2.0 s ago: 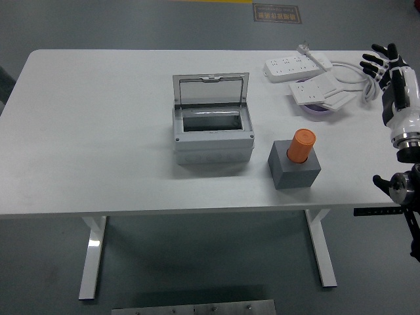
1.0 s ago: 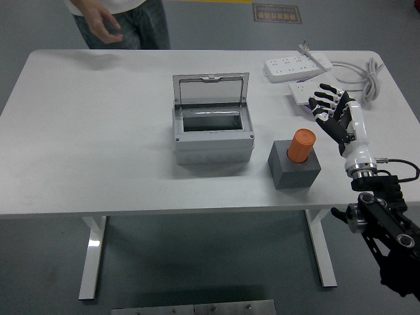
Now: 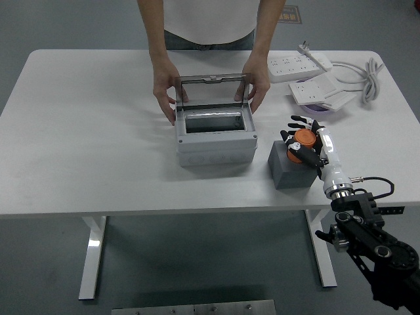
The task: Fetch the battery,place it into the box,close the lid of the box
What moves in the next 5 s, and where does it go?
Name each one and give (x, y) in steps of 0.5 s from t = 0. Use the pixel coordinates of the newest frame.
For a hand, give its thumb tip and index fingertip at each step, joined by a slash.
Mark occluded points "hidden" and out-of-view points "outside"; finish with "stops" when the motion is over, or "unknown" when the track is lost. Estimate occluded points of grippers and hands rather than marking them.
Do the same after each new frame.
orange cylindrical battery: (301, 146) (301, 146) (299, 146) (301, 145) (297, 142) (295, 132) (271, 111) (243, 109) (227, 106) (219, 114) (217, 112)
white and black robot hand: (283, 132)/(292, 117) (281, 135)/(289, 123) (287, 136)/(287, 124) (291, 132)/(289, 123) (286, 129)/(283, 121) (278, 123)/(274, 111) (251, 113)/(245, 101) (231, 119)/(223, 108) (216, 114)/(208, 103) (206, 121)/(199, 112) (205, 119)/(199, 110)

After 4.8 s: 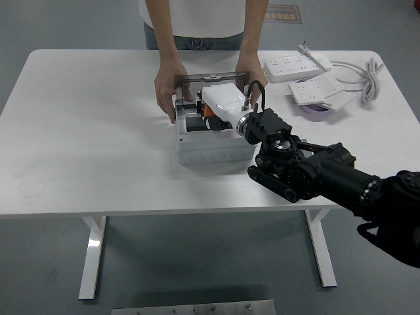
orange cylindrical battery: (217, 113) (217, 112) (217, 111) (218, 115) (224, 124) (211, 133) hidden hidden hidden hidden hidden
light gray plastic box: (217, 133) (217, 135) (217, 136) (217, 136) (217, 136) (217, 136) (217, 136) (217, 136) (218, 139) stops
transparent box lid: (213, 90) (213, 92) (213, 93) (213, 93) (213, 93) (213, 93) (213, 93) (213, 93) (214, 96) stops
white and black robot hand: (205, 119)/(199, 110) (205, 119)/(198, 109) (204, 118)/(198, 108) (200, 117)/(195, 107) (195, 114)/(194, 103) (193, 111)/(196, 101) (199, 94)/(203, 87) (203, 71)/(208, 68) (201, 69)/(207, 69) (184, 69)/(201, 60) (182, 80)/(202, 69)
human hand on the right: (232, 98)/(251, 112) (232, 100)/(252, 114) (233, 101)/(252, 115) (233, 101)/(252, 115) (233, 101)/(252, 115) (233, 101)/(252, 115) (233, 101)/(252, 115) (233, 101)/(252, 116) (234, 103)/(253, 117) stops

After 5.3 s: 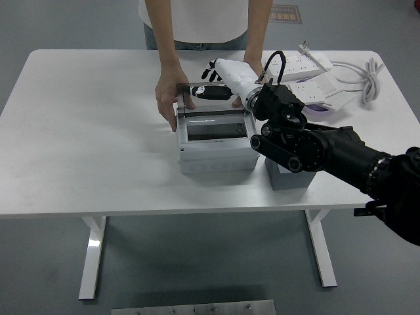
light gray plastic box: (218, 142) (218, 142) (218, 142) (218, 142) (218, 141) (218, 140) (215, 129) (213, 125) stops
transparent box lid: (214, 98) (214, 98) (214, 104) (215, 112) (216, 122) (217, 135) (215, 124) (213, 117) stops
white and black robot hand: (184, 89)/(203, 77) (191, 93)/(211, 82) (197, 94)/(218, 82) (197, 101)/(218, 88) (197, 108)/(218, 96) (198, 115)/(217, 104) (204, 112)/(224, 101) (235, 90)/(251, 88) (277, 70)/(274, 80) (329, 52)/(303, 65) (373, 41)/(342, 51)
human hand on the left: (192, 108)/(175, 131) (192, 108)/(175, 131) (192, 108)/(175, 131) (192, 108)/(175, 131) (192, 108)/(175, 131) (192, 108)/(175, 131) (192, 98)/(174, 118) (129, 29)/(129, 47) (68, 10)/(80, 23) outside outside
human hand on the right: (234, 105)/(254, 119) (234, 105)/(255, 120) (234, 105)/(255, 120) (235, 105)/(255, 120) (237, 104)/(257, 119) (239, 102)/(261, 117) (240, 94)/(260, 107) (232, 69)/(259, 79) outside outside outside

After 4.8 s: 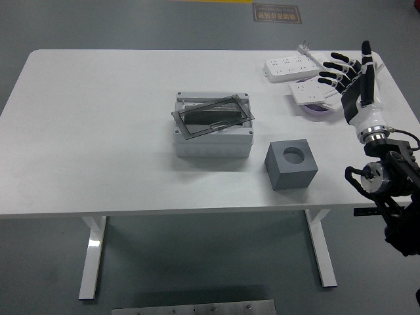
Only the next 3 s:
white and black robot hand: (366, 42)/(332, 55) (385, 41)/(357, 46) (380, 41)/(354, 45) (377, 46)/(351, 49) (373, 52)/(347, 55) stops

